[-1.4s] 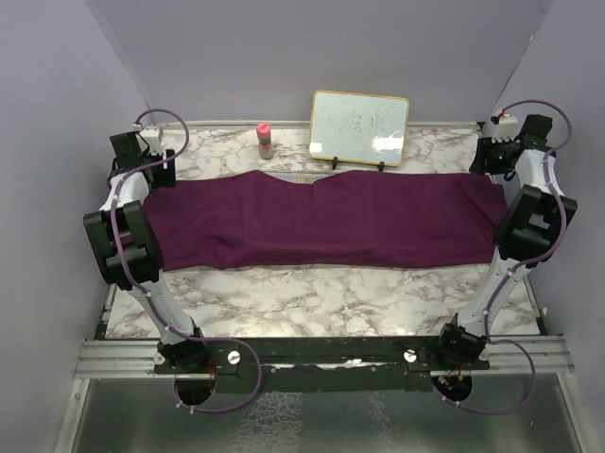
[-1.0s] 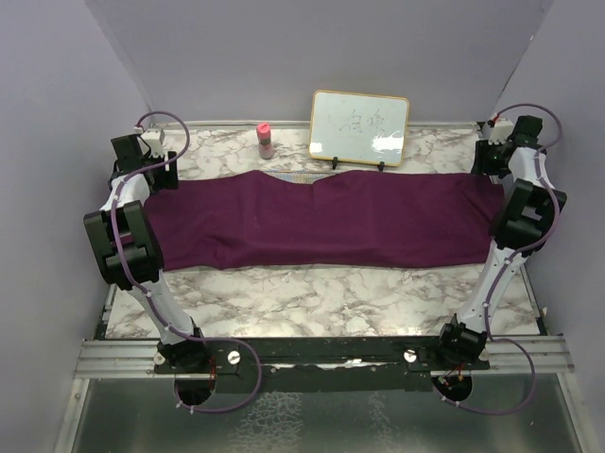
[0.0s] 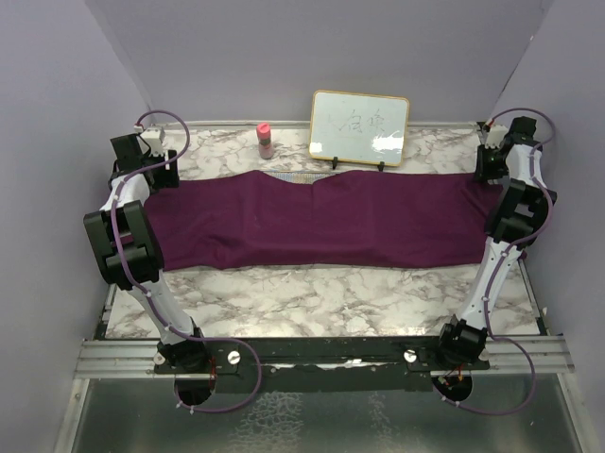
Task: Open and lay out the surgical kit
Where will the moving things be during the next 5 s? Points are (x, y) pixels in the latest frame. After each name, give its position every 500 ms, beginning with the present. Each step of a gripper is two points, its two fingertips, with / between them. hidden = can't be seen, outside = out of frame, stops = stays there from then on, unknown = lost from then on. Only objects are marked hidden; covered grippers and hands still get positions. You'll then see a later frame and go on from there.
robot's left gripper: (153, 178)/(177, 178) (153, 178)/(177, 178) (155, 177)/(178, 178) (155, 177)/(179, 178) (150, 179)/(173, 180) (135, 170)/(158, 170) (140, 181)/(161, 180) (148, 180)/(159, 180) (162, 179)/(162, 179) (185, 177)/(186, 177) (177, 178)/(183, 178)
robot's right gripper: (474, 180)/(479, 180) (472, 179)/(473, 179) (465, 162)/(466, 162) (446, 203)/(447, 203) (449, 203)/(450, 202) stops

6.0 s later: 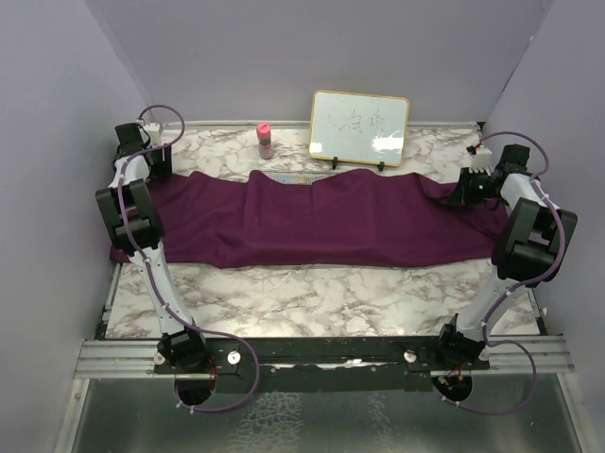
purple cloth wrap: (320, 220) (320, 220) (320, 220) (318, 218) (315, 216) (317, 221) (320, 228) (321, 235) (321, 243) (322, 251) (322, 257)
robot's left gripper: (150, 173)/(169, 174) (152, 173)/(168, 173) (162, 173)/(166, 173) (165, 170)/(166, 170) (137, 137)/(138, 137) (121, 163)/(122, 163) (108, 204)/(109, 204) (93, 233)/(94, 234) (91, 269)/(92, 269) (102, 312)/(103, 312) (98, 323)/(99, 323)
robot's right gripper: (449, 201)/(450, 201) (449, 201)/(450, 201) (449, 201)/(450, 201) (458, 190)/(459, 190) (494, 179)/(495, 179) (528, 204)/(529, 204) (545, 226)/(547, 226) (552, 248)/(553, 248) (553, 273)/(554, 273) (557, 304)/(558, 304) (562, 312)/(563, 311)

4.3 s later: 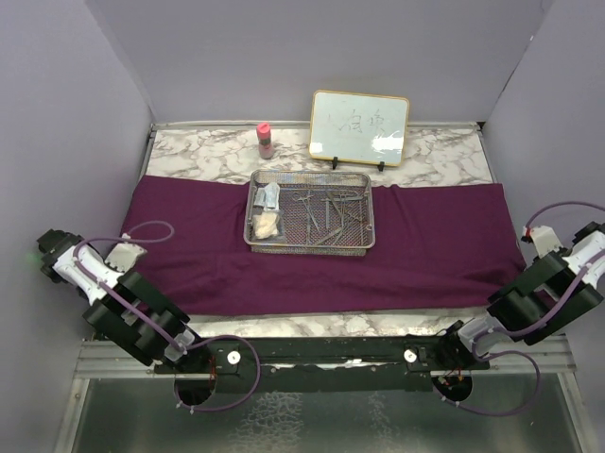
purple cloth wrap: (321, 248) (322, 254) (323, 261) stops
robot's left gripper: (105, 305)/(106, 305) (98, 318)/(98, 318) (104, 331)/(104, 332) (95, 320)/(110, 337) (104, 261)/(128, 282) (142, 210)/(169, 221) (170, 197)/(194, 203) (185, 200)/(206, 206) (195, 205)/(205, 207) (204, 207)/(204, 207) (202, 208)/(207, 209)
robot's right gripper: (556, 295)/(557, 294) (561, 311)/(562, 310) (561, 315)/(562, 314) (537, 308)/(546, 299) (511, 279)/(526, 265) (472, 226)/(489, 217) (438, 204)/(454, 199) (428, 207)/(444, 203) (427, 207)/(436, 204) (429, 205)/(430, 204) (429, 206)/(430, 206)

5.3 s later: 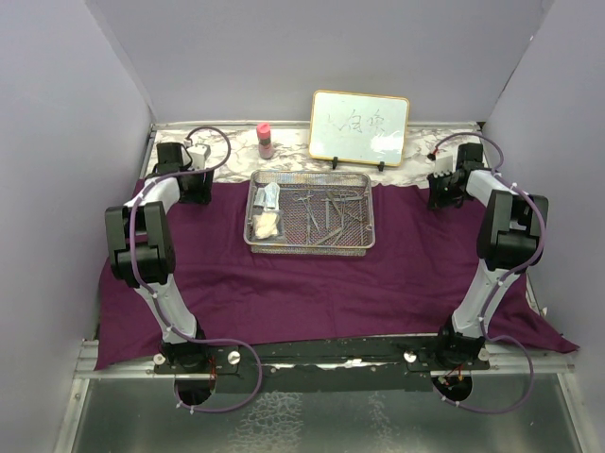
purple cloth wrap: (323, 265) (323, 265) (323, 265) (323, 264) (323, 262) (323, 259) (323, 256) stops
wire mesh instrument tray: (310, 212) (310, 212) (310, 212) (310, 212) (310, 212) (311, 206) (310, 199) (310, 197) (311, 196) stops
robot's left gripper: (193, 195)/(209, 199) (190, 197)/(213, 202) (197, 200)/(209, 203) (205, 200)/(207, 201) (205, 198)/(206, 198) (205, 192)/(206, 192) (205, 184)/(205, 184) (205, 182)/(205, 182) stops
robot's right gripper: (428, 207)/(429, 207) (427, 207)/(428, 207) (427, 207)/(428, 207) (427, 207)/(428, 207) (429, 197)/(430, 197) (431, 189)/(432, 189) (433, 188)/(434, 187) (434, 188)/(435, 188) (434, 188)/(435, 188) (435, 185)/(436, 185) (436, 181)/(437, 181)

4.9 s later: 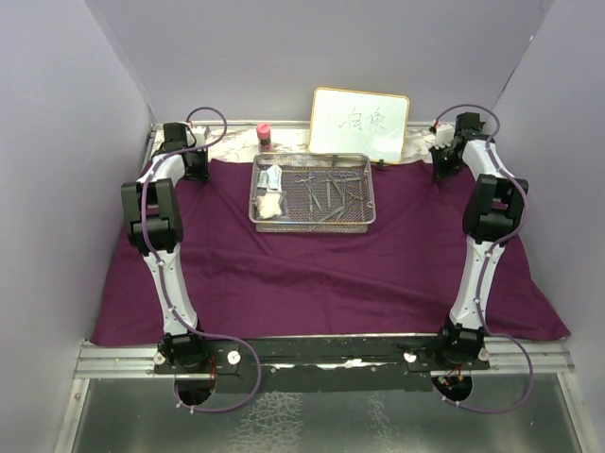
robot's left gripper: (206, 179)/(206, 179) (206, 176)/(207, 176) (207, 175)/(207, 175) (207, 175)/(207, 175) (207, 173)/(208, 173) (208, 173)/(208, 173) (208, 171)/(209, 171) (199, 170)/(204, 170) (188, 169)/(199, 170) (171, 166)/(195, 167) (173, 192)/(198, 198)
robot's right gripper: (435, 182)/(437, 182) (436, 179)/(437, 178) (436, 177)/(437, 177) (436, 177)/(437, 176) (437, 175)/(438, 175) (437, 175)/(438, 175) (438, 175)/(439, 175) (440, 173)/(447, 172) (444, 173)/(460, 169) (454, 171)/(472, 167) (445, 205)/(463, 198)

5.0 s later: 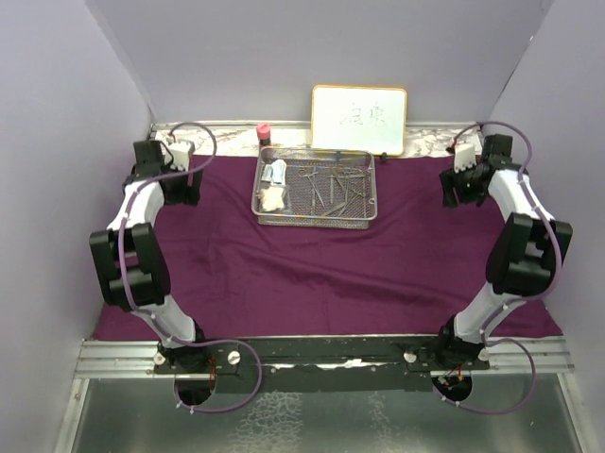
robot's left gripper: (173, 191)/(198, 197) (177, 253)/(199, 266) (174, 266)/(195, 279) (168, 269)/(188, 282) (173, 251)/(195, 263) (179, 262)/(201, 271) (178, 268)/(199, 279) (175, 279)/(194, 292) (177, 240)/(199, 248) (179, 226)/(203, 230) (180, 228)/(203, 232)
robot's right gripper: (445, 204)/(463, 197) (446, 252)/(462, 244) (444, 259)/(459, 251) (445, 262)/(460, 253) (449, 269)/(464, 257) (449, 282)/(463, 271) (453, 287)/(465, 275) (452, 270)/(464, 258) (392, 256)/(396, 238) (336, 311)/(331, 295) (334, 324)/(330, 313)

